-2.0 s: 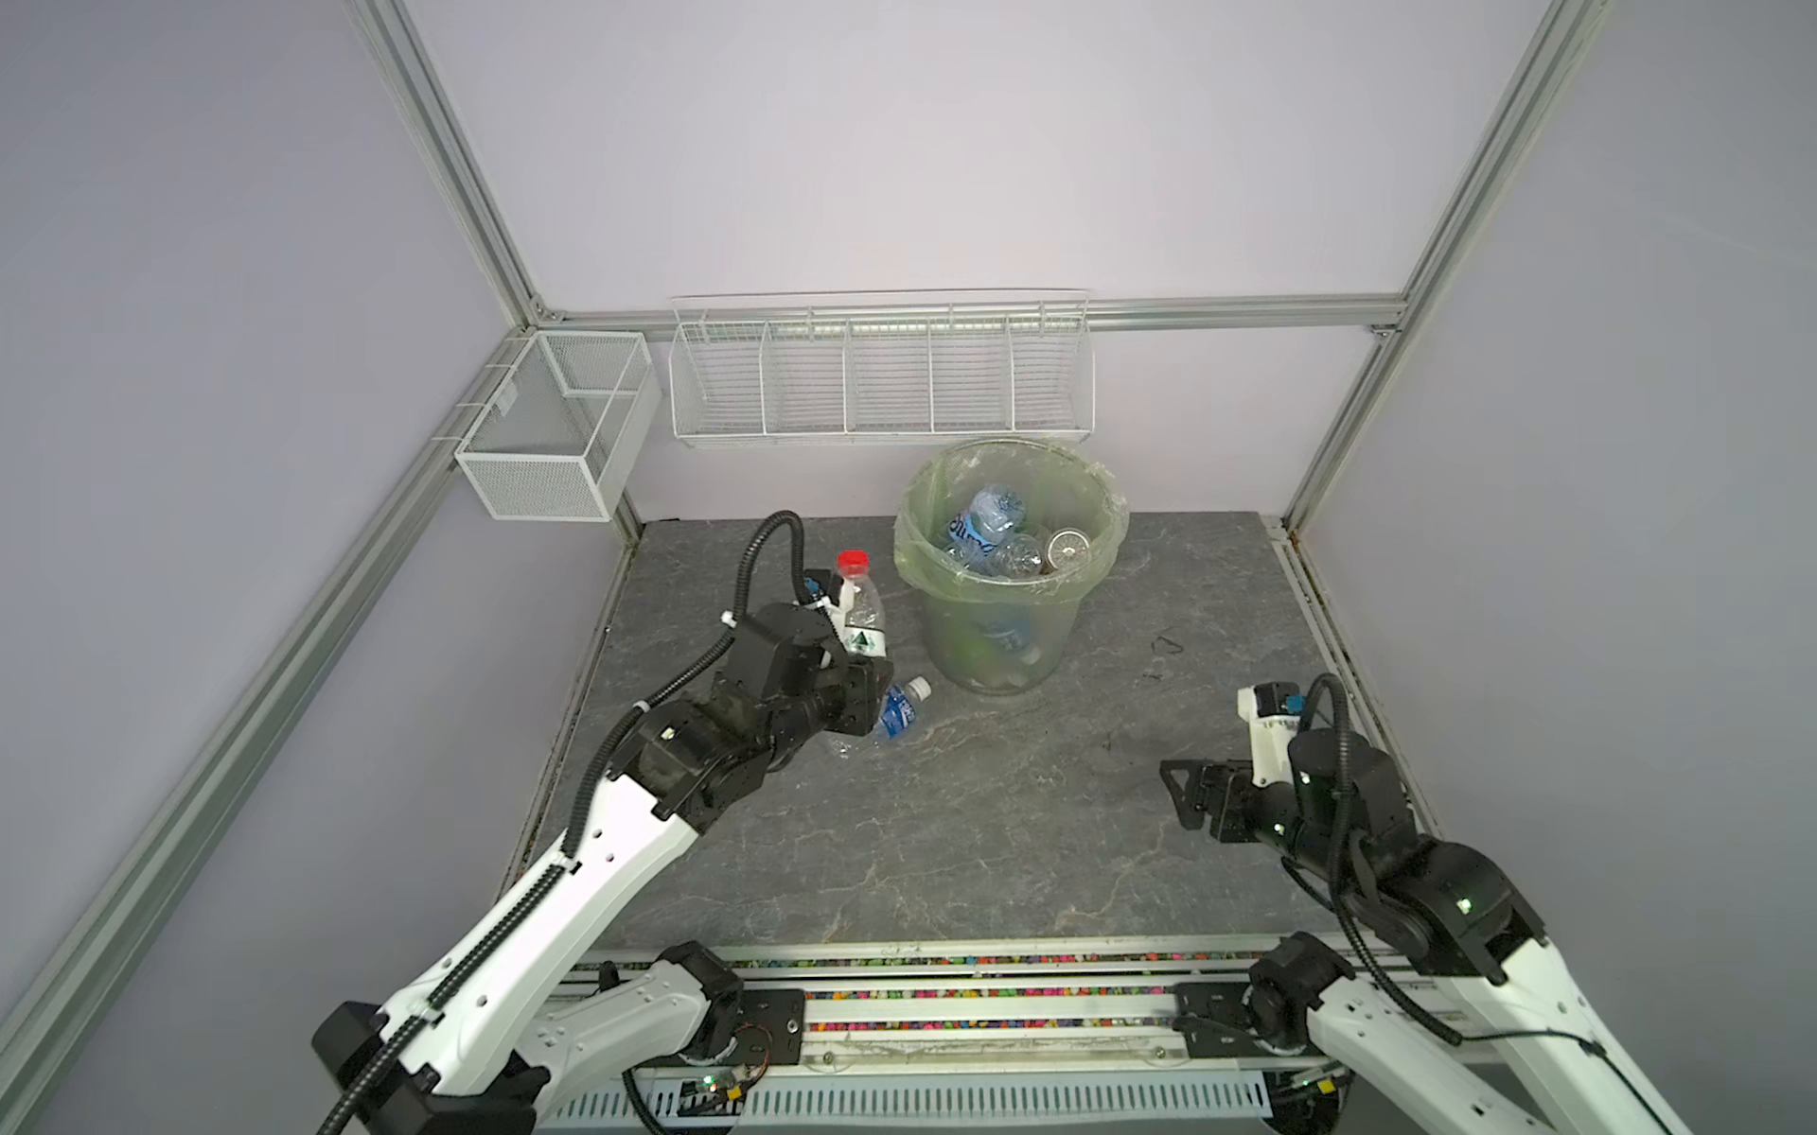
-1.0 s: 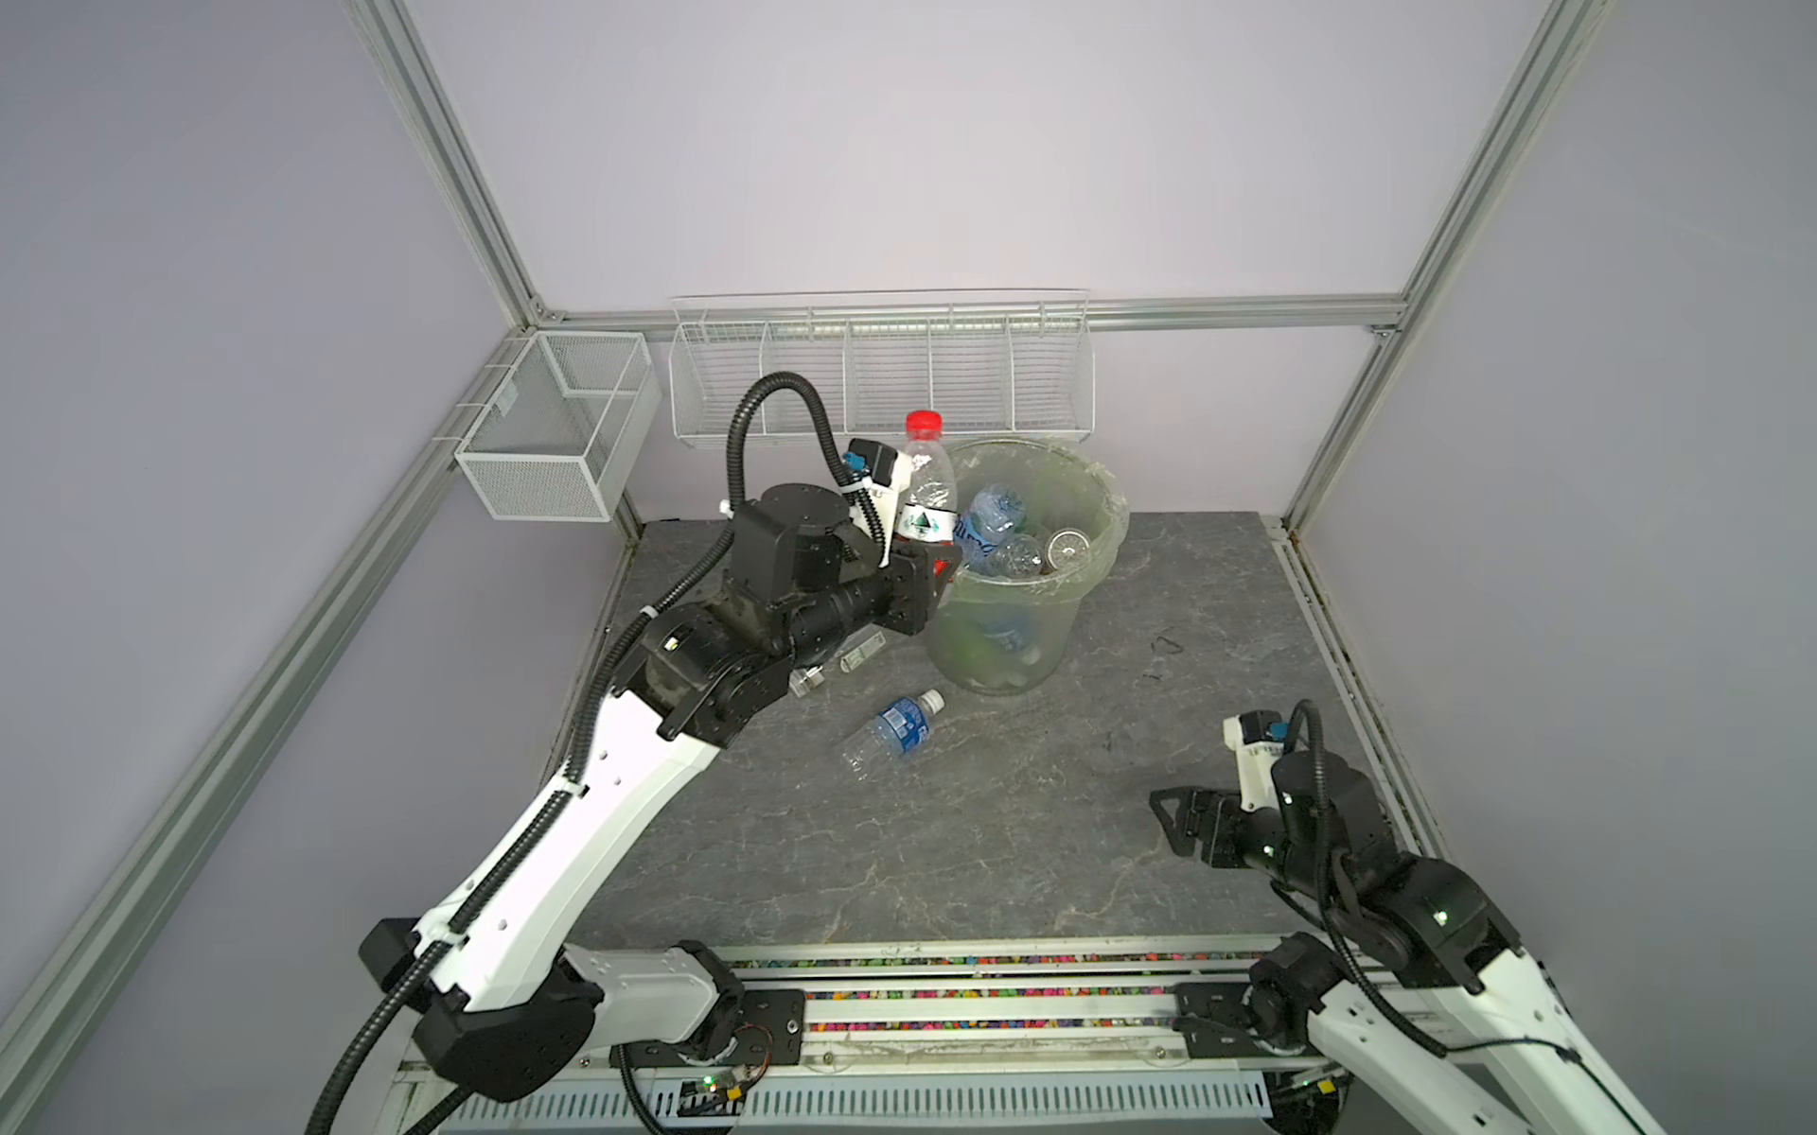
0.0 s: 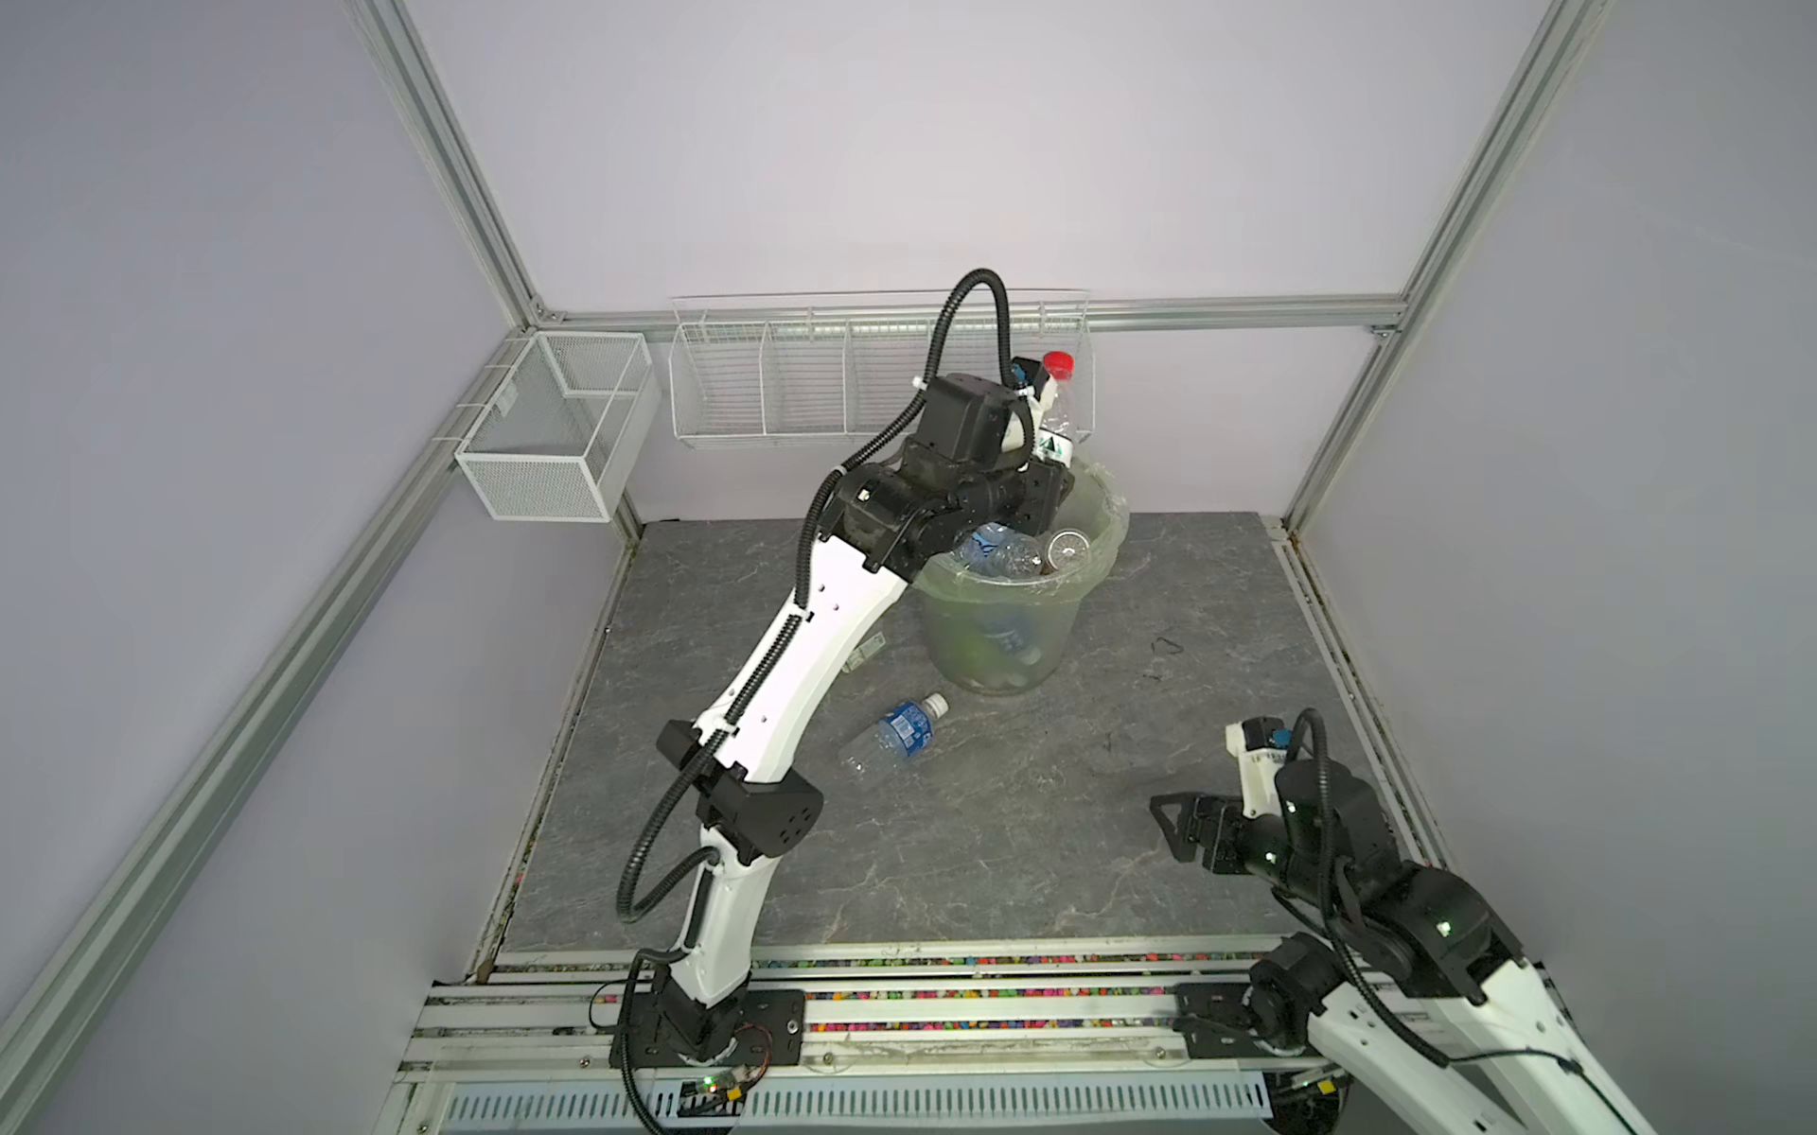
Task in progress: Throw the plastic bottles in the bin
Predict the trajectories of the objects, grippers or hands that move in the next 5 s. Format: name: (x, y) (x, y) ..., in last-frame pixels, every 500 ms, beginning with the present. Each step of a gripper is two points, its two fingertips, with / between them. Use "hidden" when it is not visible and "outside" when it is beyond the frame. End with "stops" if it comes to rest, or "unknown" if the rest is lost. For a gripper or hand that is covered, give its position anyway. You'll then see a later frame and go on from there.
clear bottle with red cap: (1053, 431) (1070, 511) stops
left gripper: (1028, 463)/(1073, 477) (1008, 471)/(1059, 499) (971, 497)/(1022, 525) (880, 582)/(925, 612) (814, 667)/(860, 689) (774, 732)/(826, 741) (761, 740)/(814, 745) (752, 741)/(806, 743) stops
right gripper: (1150, 803)/(1192, 794) (1144, 800)/(1190, 792) (1144, 800)/(1190, 792) (1128, 792)/(1169, 775) (1070, 766)/(1106, 741) (987, 739)/(1017, 707) (907, 742)/(936, 709) (863, 746)/(894, 712) (866, 729)/(903, 763) (872, 732)/(908, 769) (886, 760)/(926, 786)

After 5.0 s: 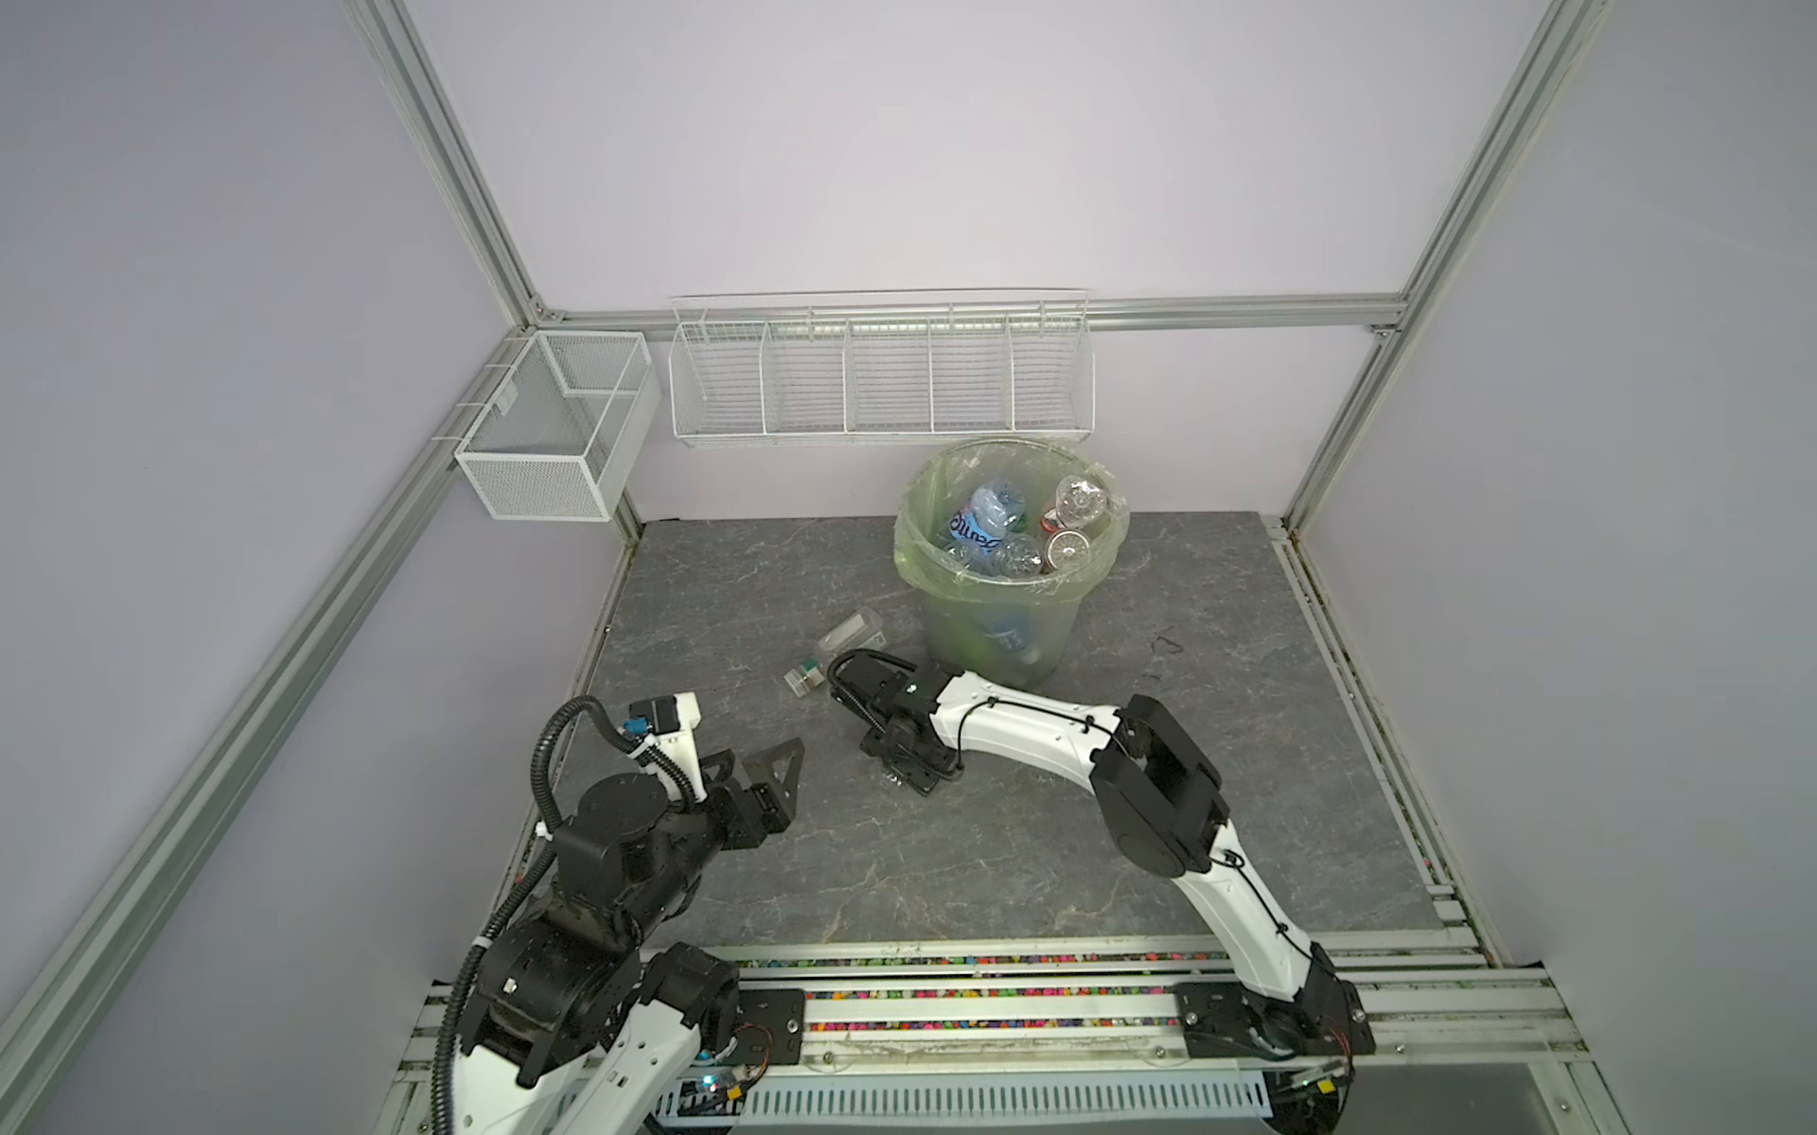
blue-label bottle with white cap: (911, 749) (917, 749) (914, 741) (897, 743) (951, 690) (1082, 599) (1059, 511) (1019, 511) (1028, 505) stops
left gripper: (744, 743)/(801, 743) (744, 743)/(798, 743) (741, 743)/(798, 743) (741, 741)/(798, 738) (750, 729)/(806, 726) (772, 735)/(823, 729) (775, 735)/(826, 729) (775, 735)/(826, 729) (773, 737)/(824, 731) (773, 735)/(824, 730) (786, 712)/(835, 709)
right gripper: (886, 760)/(926, 786) (889, 763)/(928, 789) (883, 760)/(926, 777) (863, 783)/(911, 786) (934, 735)/(982, 724) (1053, 644)/(1107, 636) (1033, 556)/(1082, 545) (999, 548)/(1042, 533) (994, 514)/(1033, 498) (997, 501)/(1035, 483) (1058, 536)/(1103, 518)

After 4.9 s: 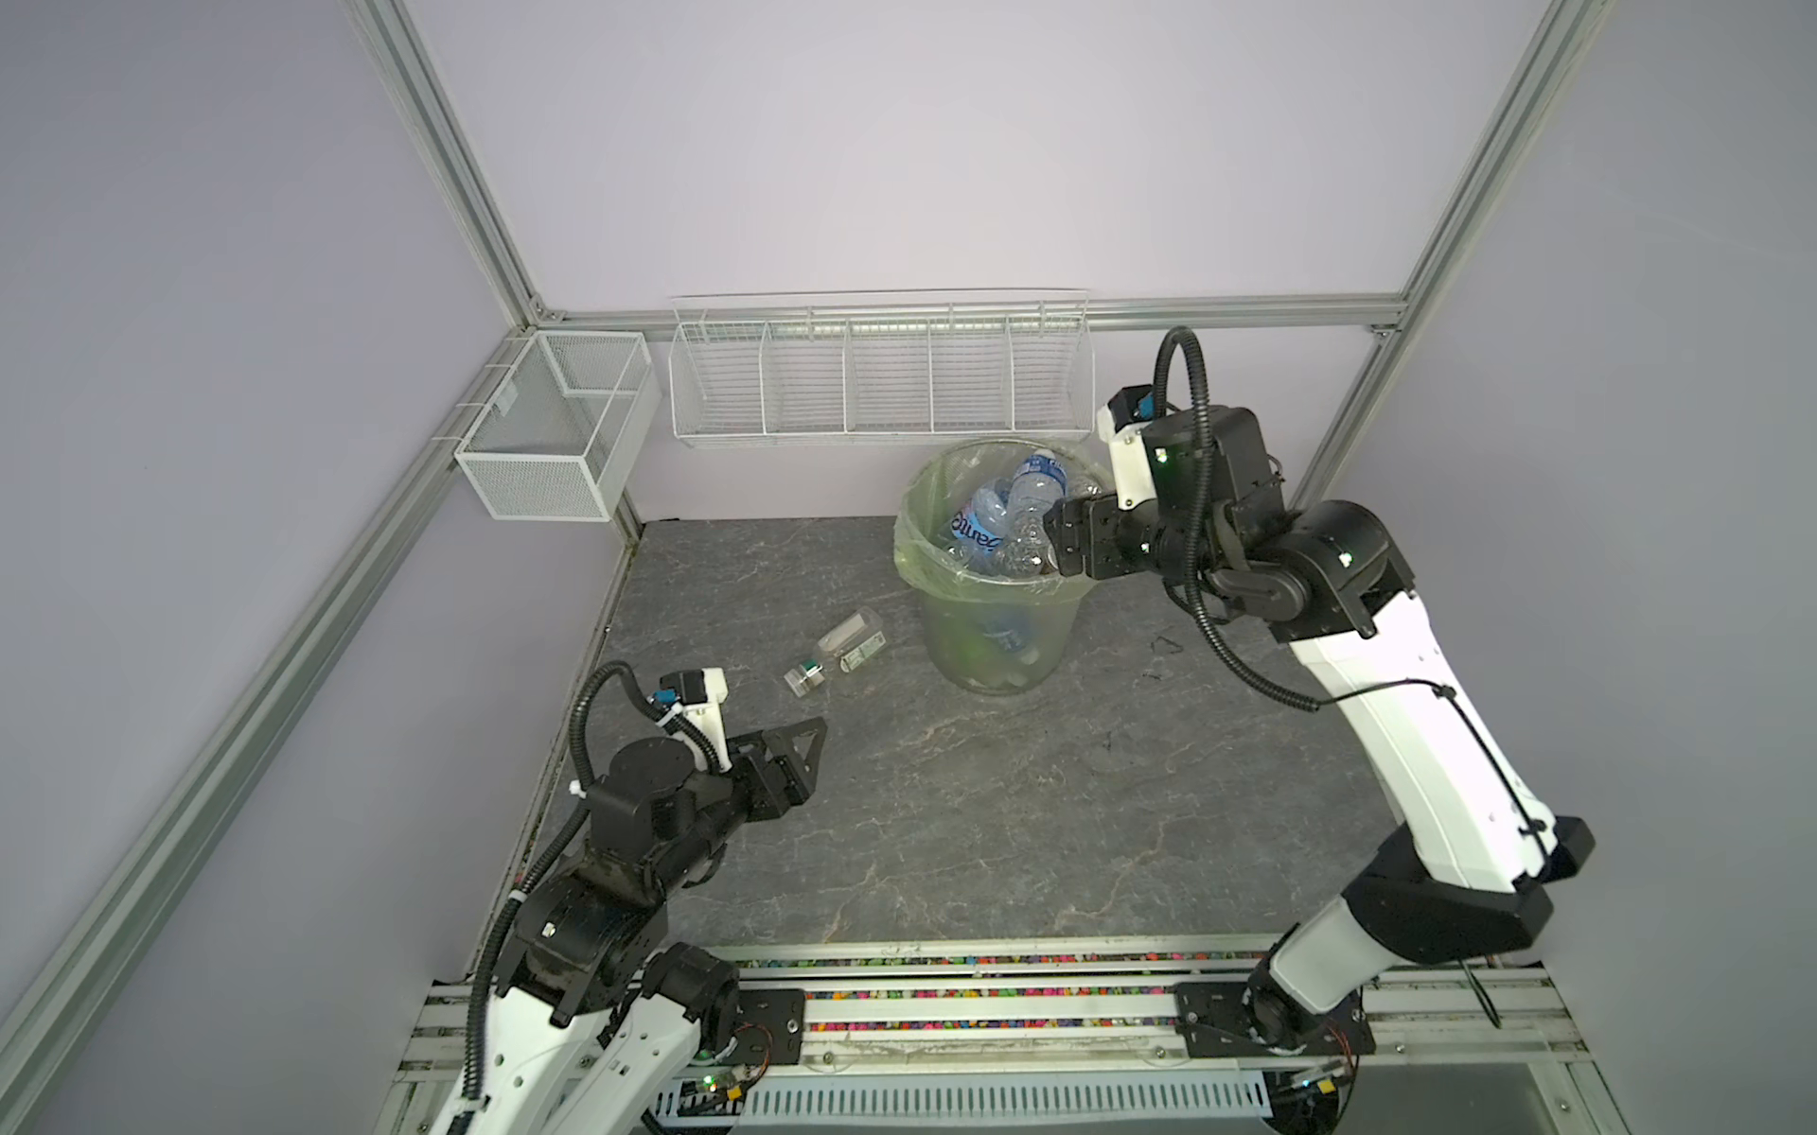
clear bottle with green-white label: (837, 653) (837, 653) (837, 653) (837, 653) (837, 654) (835, 661) (837, 661) (831, 639) (823, 567) (816, 475) (794, 419)
left gripper: (775, 726)/(826, 721) (832, 653)/(869, 664) (838, 586)/(865, 607) (839, 576)/(863, 603) (837, 603)/(866, 628) (833, 622)/(875, 630) (823, 627)/(863, 630) (815, 607)/(857, 610) (802, 536)/(847, 539) (783, 453)/(837, 445) (744, 415)/(814, 401)
right gripper: (1045, 516)/(1087, 497) (1113, 613)/(1164, 602) (1133, 702)/(1188, 693) (1143, 750)/(1201, 740) (1144, 767)/(1204, 755) (1146, 769)/(1206, 758) (1153, 769)/(1215, 760) (1169, 777)/(1233, 765) (1178, 783)/(1243, 768) stops

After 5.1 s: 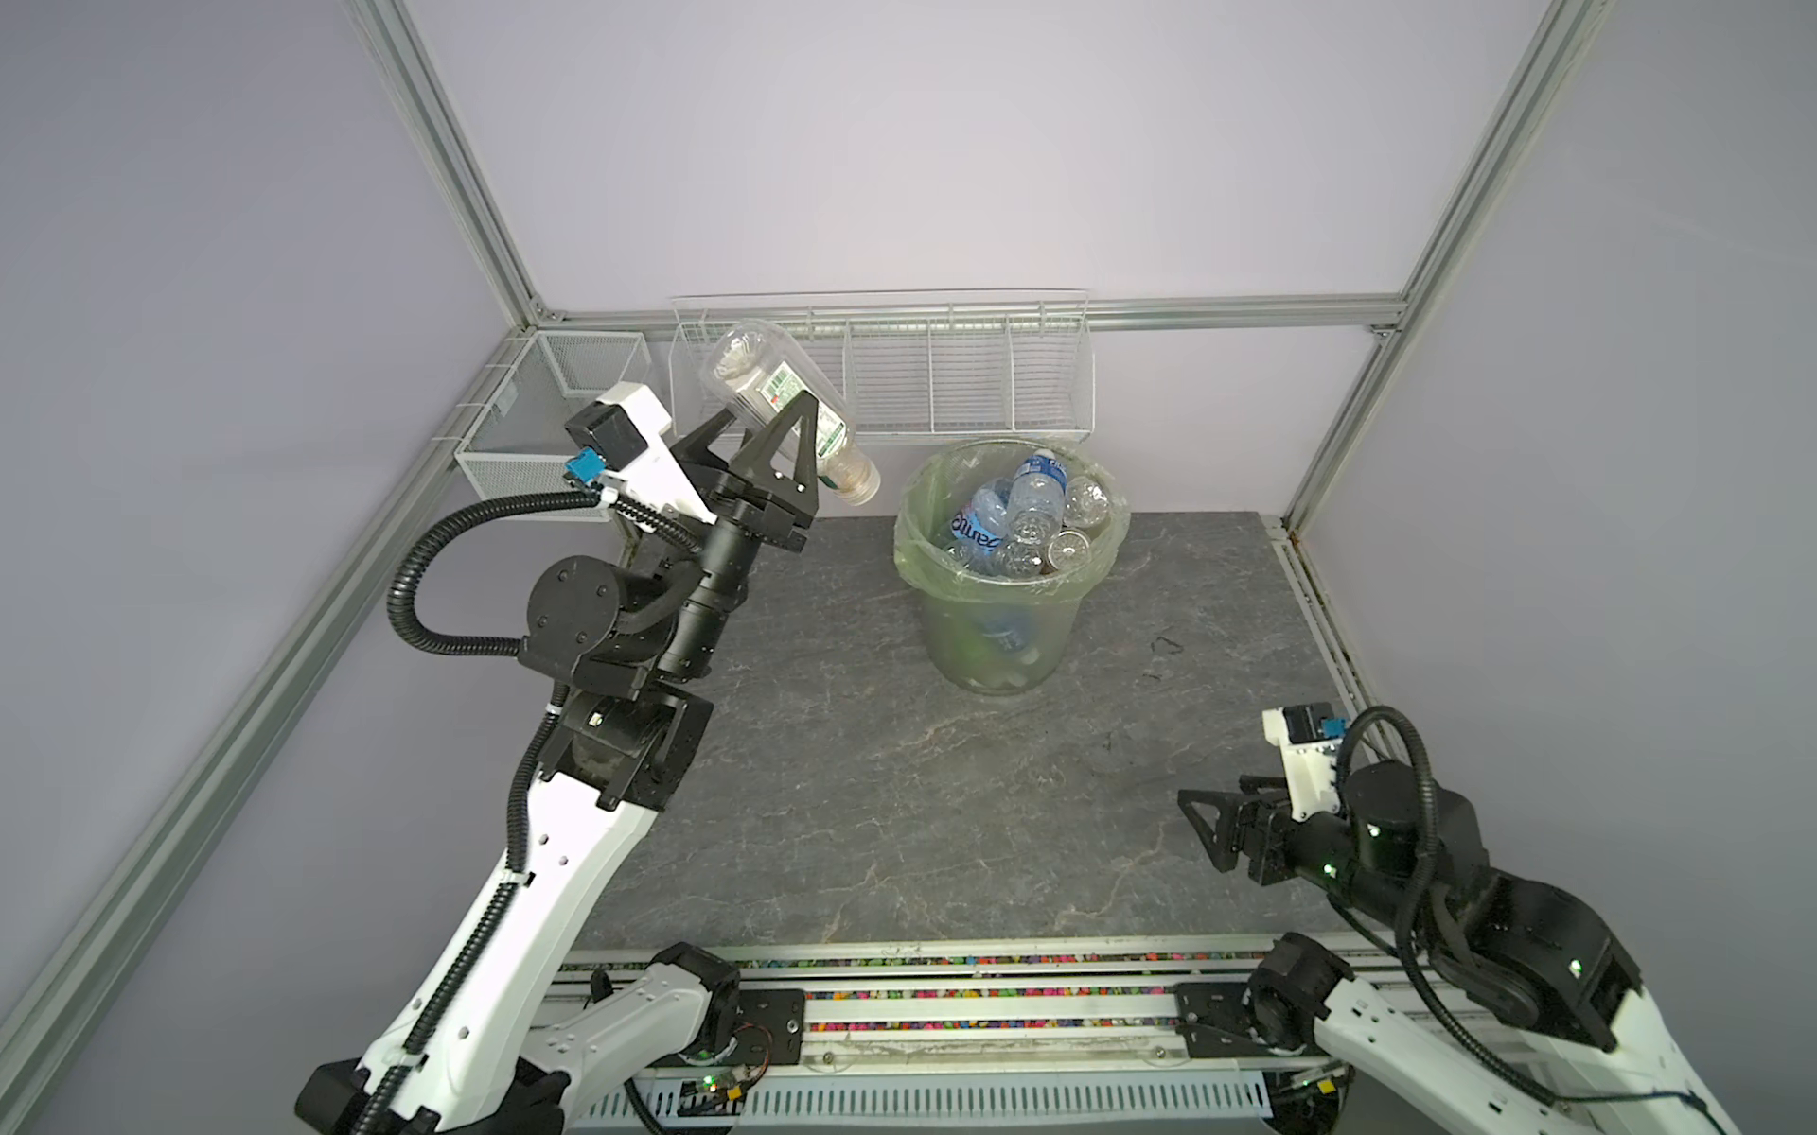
clear bottle with green-white label: (789, 409) (873, 416) (927, 431) (938, 458) (949, 485) stops
left gripper: (735, 409)/(809, 394) (833, 409)/(894, 396) (874, 422)/(934, 414) (829, 454)/(906, 457) (784, 487)/(877, 499) (755, 548)/(849, 558) (740, 587)/(834, 593) (725, 618)/(820, 621) (698, 670)/(797, 668) (677, 706)/(779, 699) (673, 730)/(775, 720)
right gripper: (1178, 792)/(1241, 777) (1180, 793)/(1242, 779) (1182, 793)/(1245, 779) (1184, 788)/(1248, 776) (1186, 784)/(1251, 772) (1196, 756)/(1268, 745) (1203, 738)/(1281, 726) (1208, 728)/(1288, 719) (1207, 738)/(1291, 732) (1200, 745)/(1287, 742) (1201, 754)/(1291, 753)

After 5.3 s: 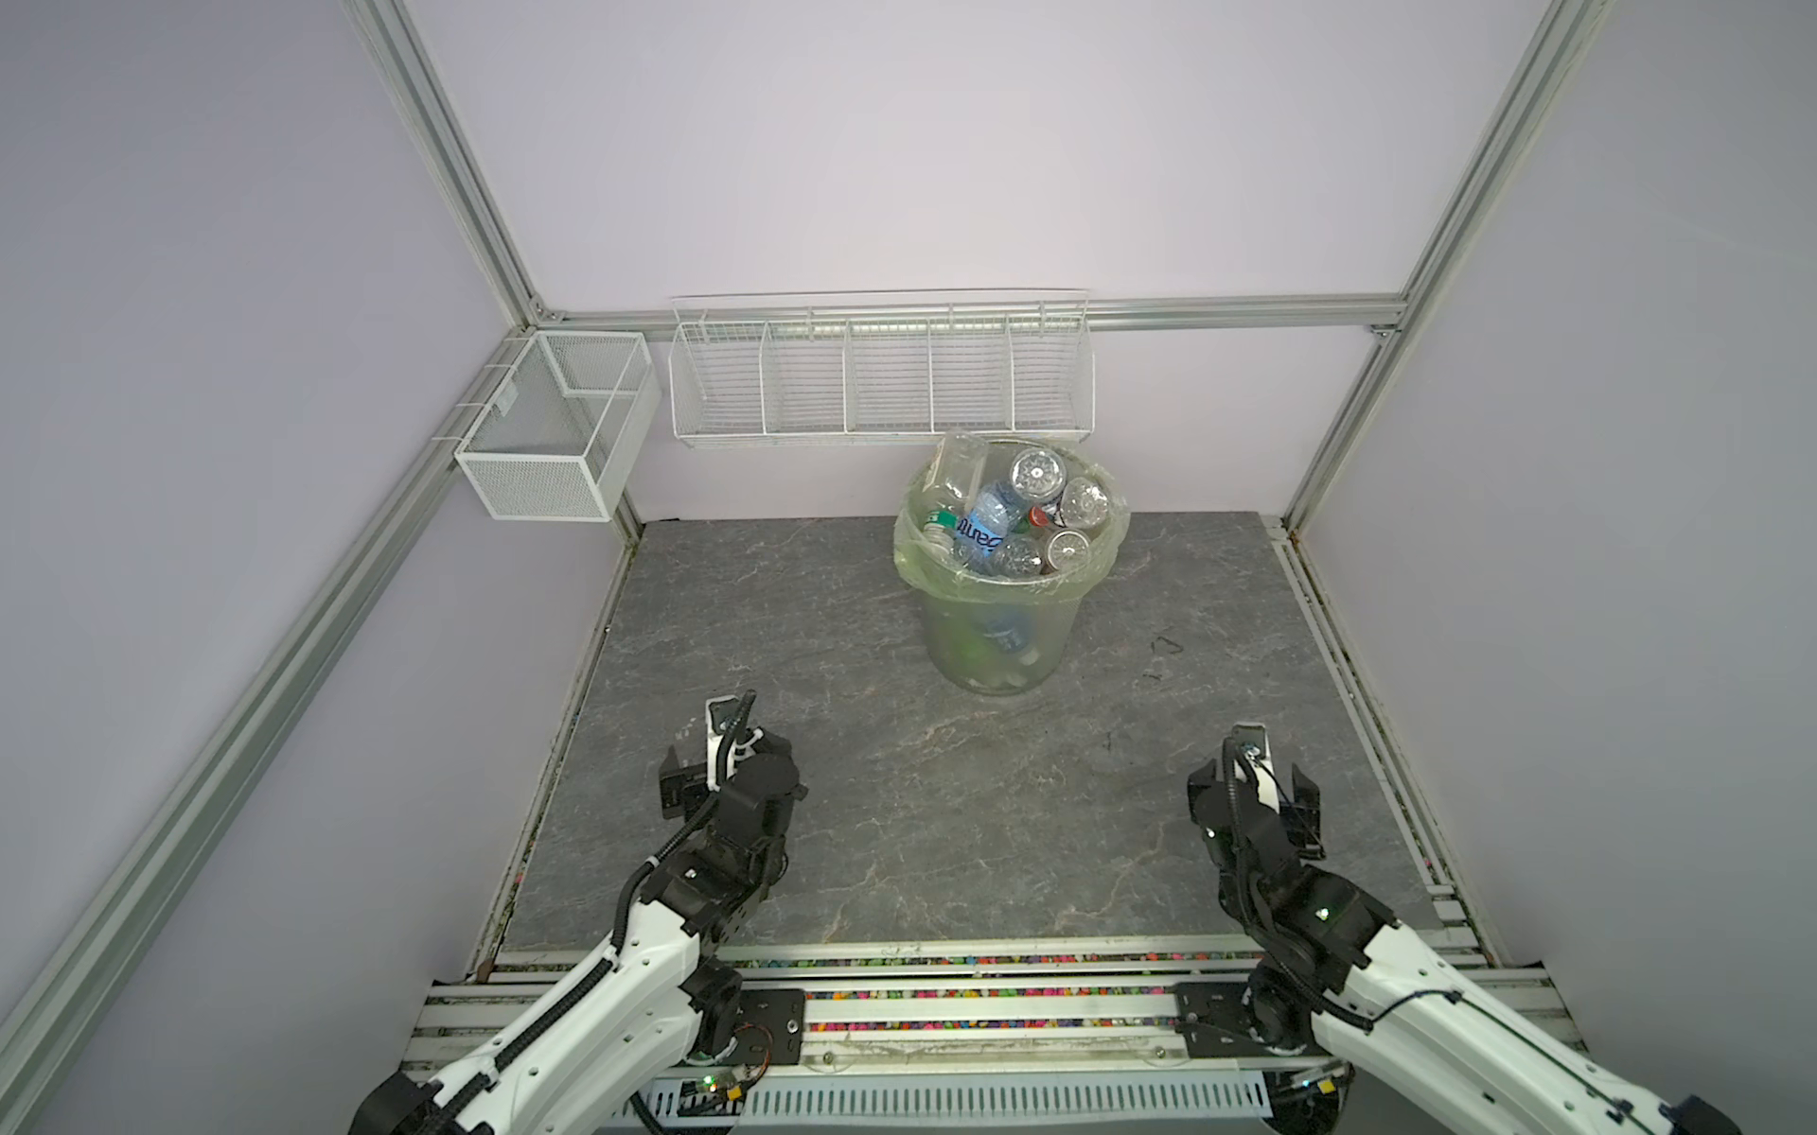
left gripper: (673, 743)/(775, 732) (669, 743)/(772, 729) (655, 742)/(756, 716) (653, 732)/(750, 702) (662, 718)/(755, 689) (661, 708)/(755, 677) (661, 714)/(754, 684) (673, 707)/(764, 684) (676, 698)/(767, 678) (676, 672)/(758, 658) (682, 668)/(760, 658)
right gripper: (1204, 760)/(1295, 760) (1221, 746)/(1309, 753) (1226, 727)/(1311, 738) (1219, 705)/(1301, 717) (1209, 687)/(1291, 700) (1192, 688)/(1272, 695) (1170, 691)/(1253, 691) (1173, 687)/(1255, 687) (1187, 661)/(1266, 661) stops

